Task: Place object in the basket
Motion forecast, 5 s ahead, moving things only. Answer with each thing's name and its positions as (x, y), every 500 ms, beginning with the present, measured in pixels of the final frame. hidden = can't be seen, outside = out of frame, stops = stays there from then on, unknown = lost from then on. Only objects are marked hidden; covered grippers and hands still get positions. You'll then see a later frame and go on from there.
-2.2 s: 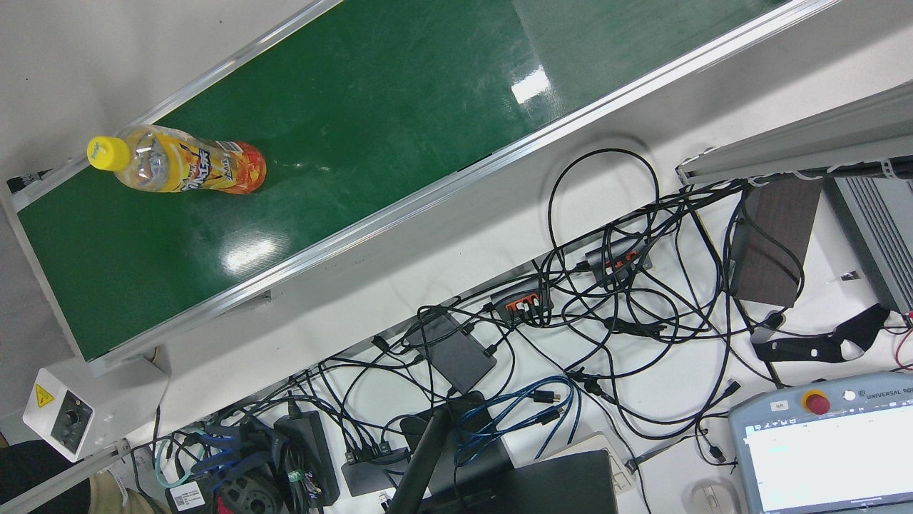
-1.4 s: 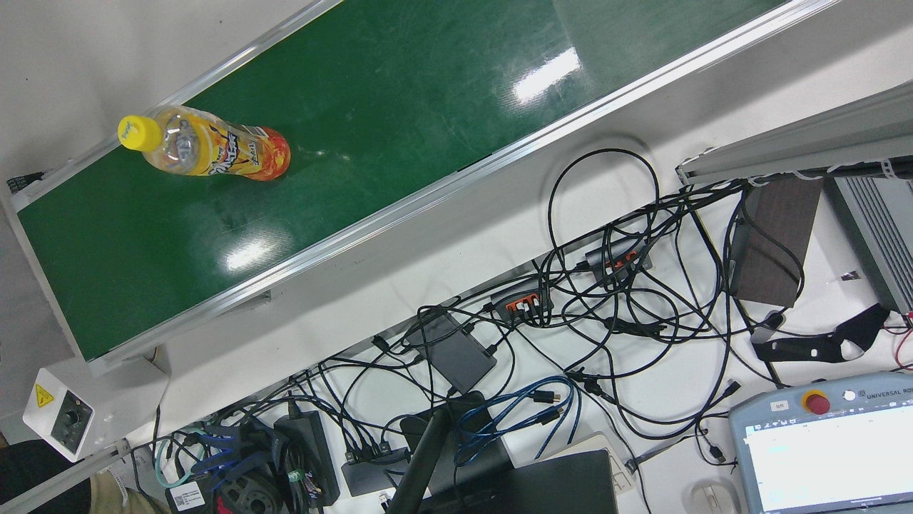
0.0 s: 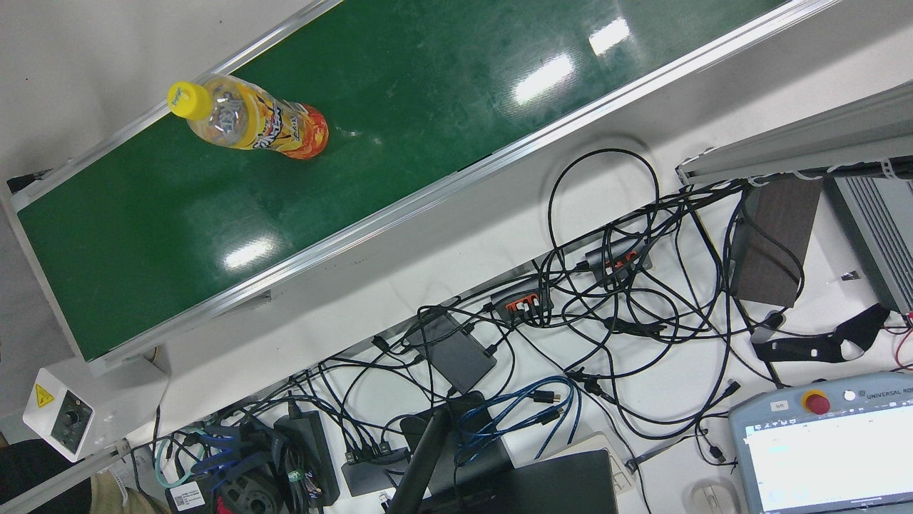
iced tea bottle with yellow cap: (251, 119) (267, 108) (283, 98) (299, 88) (317, 78) (335, 66) (353, 56) (372, 46) (390, 37) (409, 28) (428, 19)

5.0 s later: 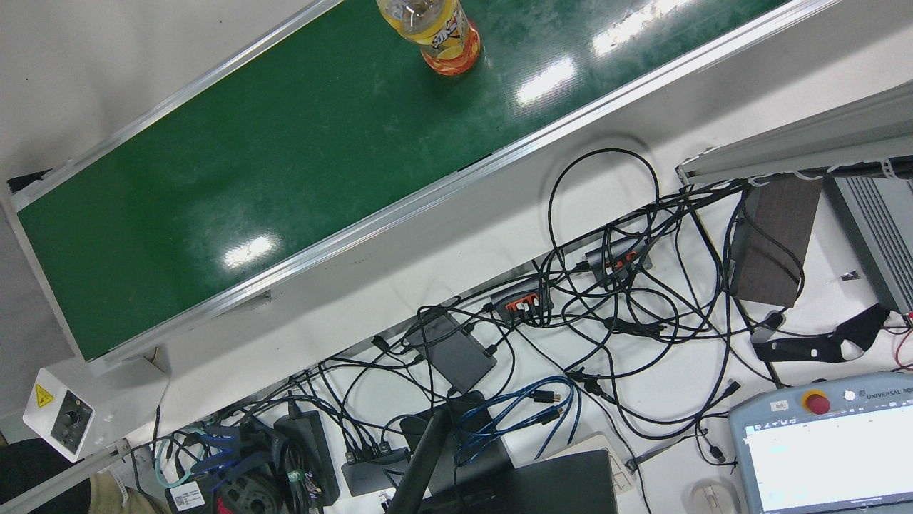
iced tea bottle with yellow cap: (429, 19) (450, 13) (472, 10) (494, 8) (513, 6) (532, 4) (549, 3) hidden hidden hidden hidden

